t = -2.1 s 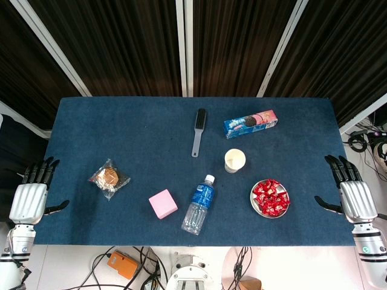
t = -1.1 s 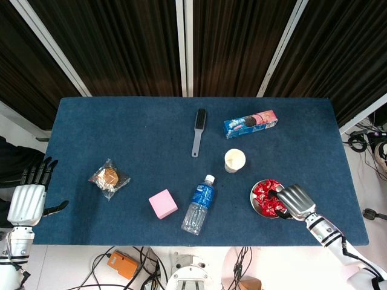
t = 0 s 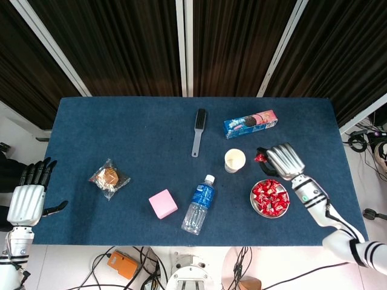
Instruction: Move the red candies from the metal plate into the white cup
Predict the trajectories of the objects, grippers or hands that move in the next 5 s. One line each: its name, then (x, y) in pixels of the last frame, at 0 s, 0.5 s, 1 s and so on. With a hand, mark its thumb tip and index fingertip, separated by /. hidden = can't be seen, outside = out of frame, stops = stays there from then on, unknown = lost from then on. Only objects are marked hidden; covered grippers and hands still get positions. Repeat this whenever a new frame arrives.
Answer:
red wrapped candy: (260, 158) (239, 156) (233, 164) stops
red wrapped candy: (273, 197) (273, 197) (273, 197) (273, 197) (273, 197) (272, 196) (273, 192) (252, 160) (234, 157) (233, 159) (233, 161)
right robot hand: (261, 163)/(258, 153) (239, 160)/(236, 152) (251, 173)/(243, 152) (282, 201)/(275, 180) (277, 204)/(272, 183) (270, 205)/(270, 187) (270, 203)/(272, 182) (256, 167)/(253, 152) (240, 165)/(234, 150) (240, 163)/(234, 149) (247, 166)/(241, 153)

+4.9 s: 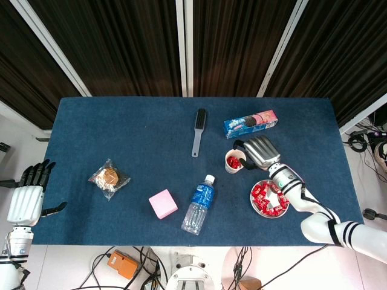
red wrapped candy: (265, 187) (265, 187) (265, 187) (265, 187) (265, 188) (259, 182) (245, 164) (234, 159) (231, 159) stops
right robot hand: (240, 159)/(235, 148) (275, 192)/(268, 175) (268, 196)/(262, 181) (266, 194)/(261, 181) (266, 193)/(262, 183) (260, 186)/(257, 177) (244, 168)/(242, 160) (238, 161)/(234, 151) (250, 174)/(244, 158) (264, 194)/(257, 176) (265, 201)/(258, 185)

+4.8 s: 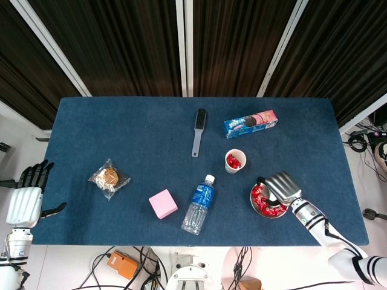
red wrapped candy: (259, 196) (258, 195) (259, 193) (256, 175) (245, 161) (235, 158) stops
red wrapped candy: (264, 207) (264, 207) (264, 207) (264, 207) (264, 207) (264, 207) (264, 207) (264, 207) (263, 206) (263, 200) (261, 180)
right robot hand: (267, 201)/(259, 184) (263, 201)/(257, 186) (263, 198)/(259, 187) (258, 181)/(257, 171) (248, 166)/(246, 157) (238, 163)/(235, 153) (252, 176)/(248, 164) (266, 198)/(261, 187) (266, 208)/(262, 197) (261, 205)/(259, 195) (259, 184)/(257, 175)

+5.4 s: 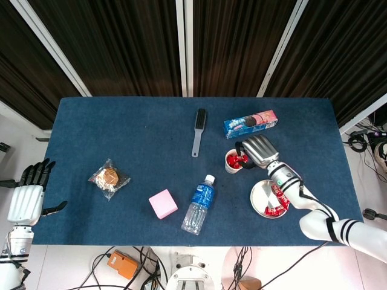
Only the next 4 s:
red wrapped candy: (271, 211) (271, 211) (271, 211) (271, 211) (271, 209) (271, 200) (259, 178) (239, 158) (234, 156)
right robot hand: (240, 163)/(239, 154) (242, 162)/(237, 149) (265, 195)/(259, 180) (274, 214)/(270, 201) (272, 214)/(270, 203) (270, 204)/(270, 195) (259, 182)/(259, 174) (240, 162)/(239, 153) (237, 161)/(235, 151)

